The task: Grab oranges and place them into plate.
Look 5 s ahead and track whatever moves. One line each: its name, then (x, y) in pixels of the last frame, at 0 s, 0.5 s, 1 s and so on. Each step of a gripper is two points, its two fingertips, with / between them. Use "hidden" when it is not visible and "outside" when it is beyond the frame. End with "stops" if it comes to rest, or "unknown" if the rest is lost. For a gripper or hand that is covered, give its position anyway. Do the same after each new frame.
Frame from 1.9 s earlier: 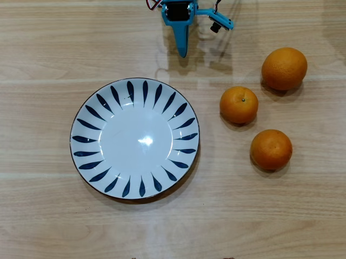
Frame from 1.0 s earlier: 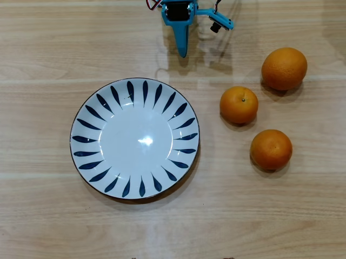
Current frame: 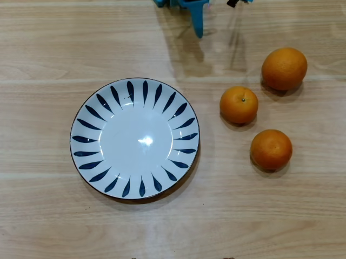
large orange: (284, 69) (284, 69) (284, 69) (284, 69) (284, 69) (284, 69) (284, 69) (284, 69) (274, 62) (262, 53) (249, 43)
gripper: (200, 35)/(200, 35) outside (238, 1)/(238, 1) (254, 4)/(230, 15) (263, 13)/(237, 24) (282, 46)/(244, 62) (305, 48)/(266, 63) (308, 59)/(270, 69) (307, 71)/(271, 81) (308, 71)/(278, 80) (285, 47)/(251, 60)

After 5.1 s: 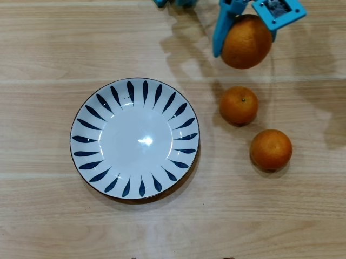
large orange: (247, 42) (162, 72) (124, 105) (114, 110) (114, 107) stops
small orange with green stem: (239, 105) (239, 105) (239, 105) (239, 105) (239, 105) (240, 105) (240, 106) (240, 107) (249, 107) (166, 116) (163, 113)
gripper: (269, 45)/(233, 58) (182, 80)/(145, 85) (135, 105)/(93, 105) (155, 106)/(106, 109) (244, 70)/(201, 81) (266, 103)/(232, 111) (263, 106)/(230, 114) (261, 107)/(235, 114) (266, 109)/(239, 119) (183, 120)/(154, 126) (171, 111)/(122, 120)

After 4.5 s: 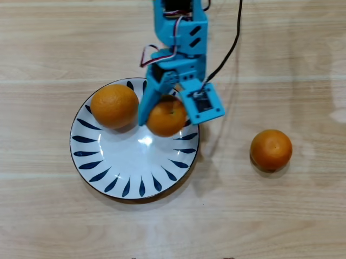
small orange with green stem: (166, 116) (163, 113) (159, 110) stops
darker round orange: (271, 149) (271, 149) (271, 149) (271, 149) (271, 149) (271, 150) (273, 150) (277, 150) (291, 147) (254, 143) (152, 135)
gripper: (183, 120)/(154, 126) (171, 111)/(122, 120) (220, 100)/(167, 116) (291, 118)/(242, 141) (294, 139)/(248, 159) (292, 141)/(247, 161) (293, 146)/(268, 157) (293, 146)/(268, 157) (308, 142)/(283, 155) (281, 144)/(251, 156) (161, 139)/(125, 139)

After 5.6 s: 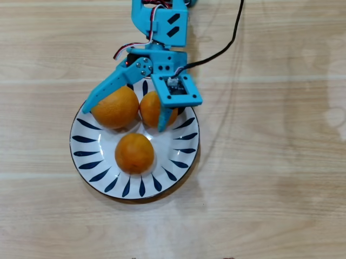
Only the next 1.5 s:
darker round orange: (134, 153) (154, 149) (150, 151) (150, 151)
gripper: (157, 132)/(103, 132) (175, 88)/(160, 90) (187, 61)/(187, 61) (186, 57)/(186, 57)

